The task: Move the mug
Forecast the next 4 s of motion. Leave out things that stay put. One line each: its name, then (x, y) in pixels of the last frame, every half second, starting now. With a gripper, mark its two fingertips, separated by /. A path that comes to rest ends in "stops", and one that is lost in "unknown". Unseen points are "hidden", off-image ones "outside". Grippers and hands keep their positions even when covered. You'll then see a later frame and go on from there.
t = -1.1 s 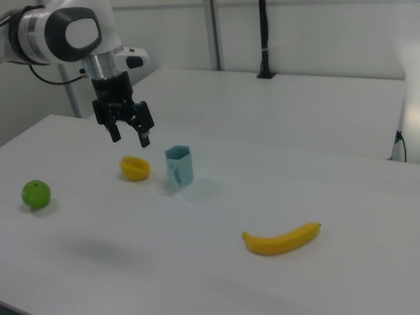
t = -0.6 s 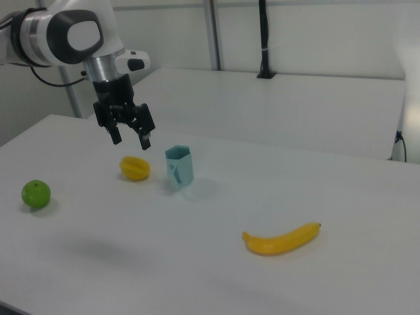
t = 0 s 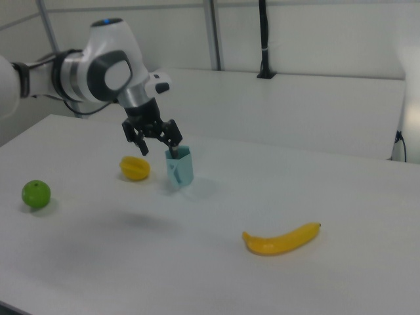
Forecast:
light blue hexagonal mug: (179, 167) (179, 167) (179, 167) (176, 162) (171, 154) (152, 191) (150, 201) (149, 206) (149, 209)
gripper: (175, 157)/(148, 155) (191, 180)/(166, 178) (185, 184)/(166, 183) (179, 181)/(173, 181) (172, 171)/(166, 171) (140, 214)/(134, 212) (140, 226)/(135, 223) (141, 226)/(122, 217) (132, 144)/(109, 141)

